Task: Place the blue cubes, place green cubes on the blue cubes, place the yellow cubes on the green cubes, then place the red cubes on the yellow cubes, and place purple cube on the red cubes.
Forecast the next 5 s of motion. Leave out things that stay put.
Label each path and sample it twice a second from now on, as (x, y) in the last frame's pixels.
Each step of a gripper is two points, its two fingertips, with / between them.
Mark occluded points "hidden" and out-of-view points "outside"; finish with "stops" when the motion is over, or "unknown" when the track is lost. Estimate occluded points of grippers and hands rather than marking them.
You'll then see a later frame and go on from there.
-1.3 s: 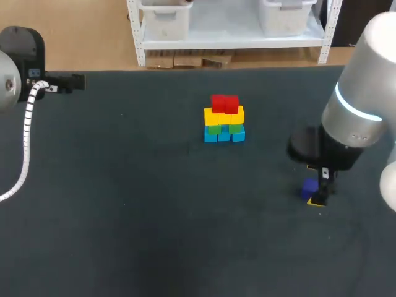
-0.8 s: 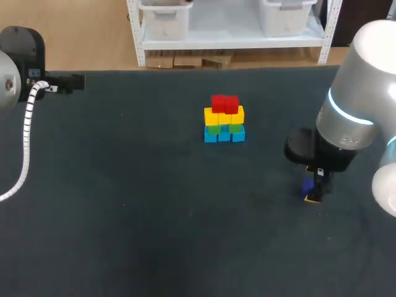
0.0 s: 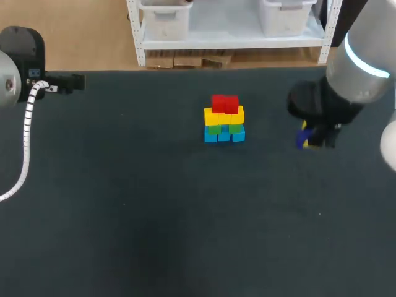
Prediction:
purple cube: (304, 139) (272, 113) (242, 97) (231, 92) (224, 90) (224, 90) (225, 91) (226, 92) (225, 94) stops
robot's right gripper: (307, 143)/(306, 131) (273, 119)/(270, 105) (243, 102)/(241, 89) (225, 96)/(224, 84) (225, 95)/(224, 85) (230, 94)/(229, 84) (229, 95)/(228, 85) (229, 96)/(228, 86) (228, 98)/(227, 87) (228, 103)/(226, 75) (252, 93)/(254, 64)

